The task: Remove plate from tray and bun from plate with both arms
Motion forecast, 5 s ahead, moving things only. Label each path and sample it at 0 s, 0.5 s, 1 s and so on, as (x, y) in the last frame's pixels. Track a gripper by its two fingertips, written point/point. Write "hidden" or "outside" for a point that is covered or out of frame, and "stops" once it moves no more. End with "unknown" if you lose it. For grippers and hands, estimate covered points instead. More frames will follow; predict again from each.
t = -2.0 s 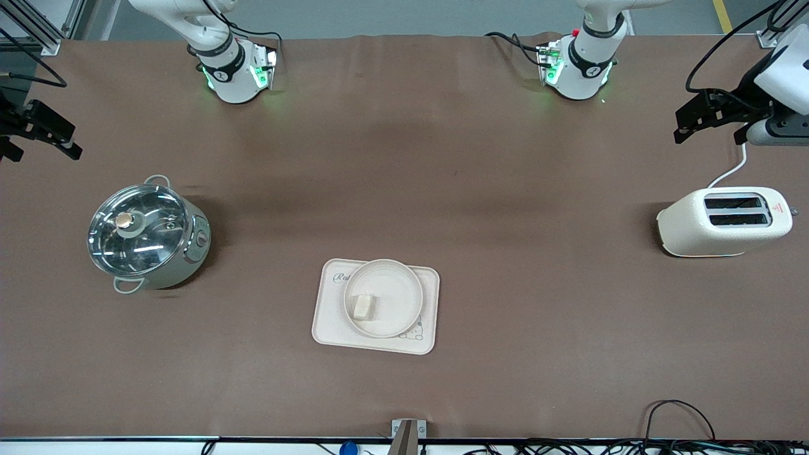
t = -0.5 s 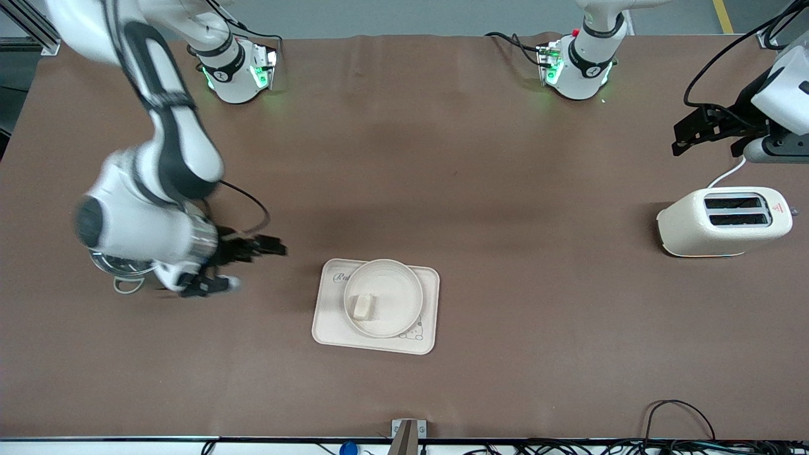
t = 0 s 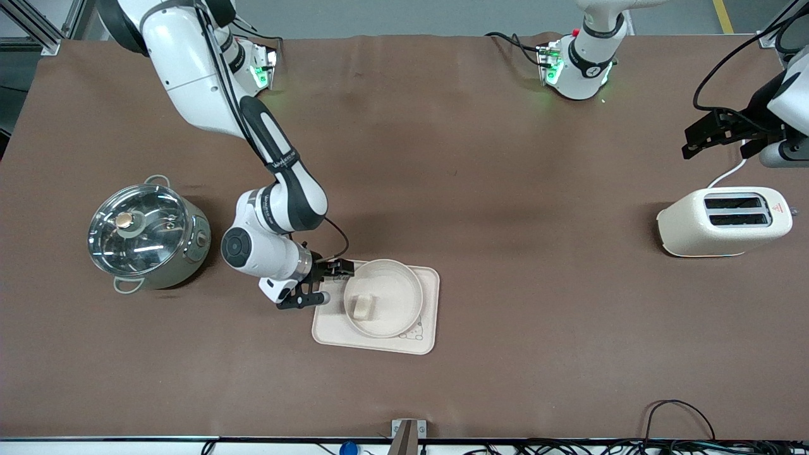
round cream plate: (383, 298) (383, 298) (388, 301) (392, 302) (392, 298) (394, 280) (401, 240) (416, 214) (433, 205) stops
small pale bun: (363, 307) (363, 307) (366, 310) (372, 312) (374, 309) (380, 296) (389, 257) (414, 226) (445, 210) (450, 197) hidden
robot's left gripper: (686, 155)/(740, 154) (685, 156)/(739, 155) (684, 158)/(737, 158) (677, 167)/(729, 167) (676, 170)/(728, 170) (673, 175)/(725, 175) (648, 189)/(698, 191) (628, 201)/(676, 205) (560, 224)/(603, 231) (469, 227)/(508, 225) (441, 210)/(474, 198)
robot's right gripper: (322, 278)/(351, 273) (335, 289)/(348, 287) (341, 291)/(354, 290) (346, 296)/(359, 296) (361, 293)/(364, 293) (356, 287)/(358, 287) (364, 242)/(365, 242) (394, 207)/(396, 206) (387, 213)/(399, 210) (316, 257)/(343, 247) (201, 274)/(236, 261)

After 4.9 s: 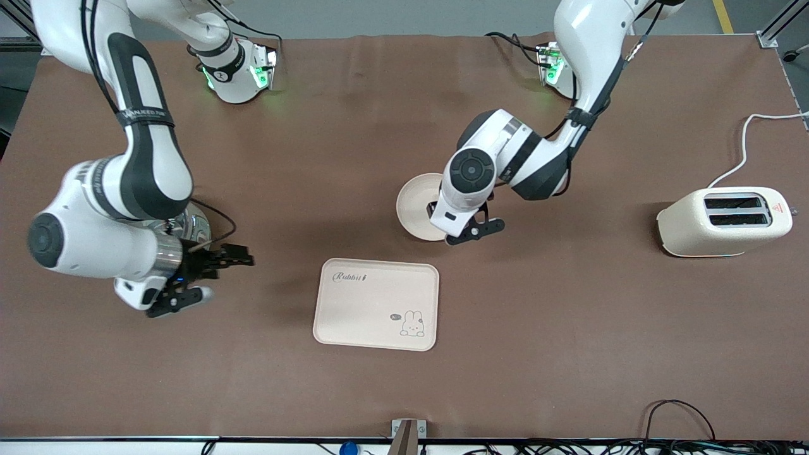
robot's left gripper: (442, 213)/(476, 202) (437, 204)/(462, 188) (443, 204)/(462, 187) (444, 206)/(458, 192) (447, 203)/(452, 198) (443, 207)/(445, 206) (487, 254)/(489, 252) (573, 283)/(575, 282) (574, 288)/(582, 283) (583, 303)/(613, 284) (607, 297)/(647, 281)
robot's right gripper: (220, 274)/(253, 262) (106, 243)/(152, 233) (31, 195)/(84, 193) (15, 183)/(67, 183) (6, 178)/(61, 177) (26, 152)/(79, 152) (22, 141)/(76, 141) stops

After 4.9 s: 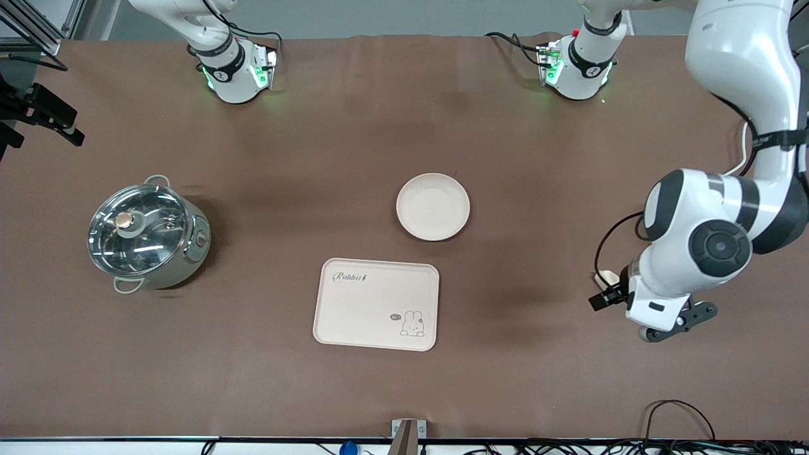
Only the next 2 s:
robot's left gripper: (599, 302)/(636, 285) (628, 279)/(673, 266) (661, 247)/(711, 238) (667, 216)/(721, 209) (680, 188)/(737, 184)

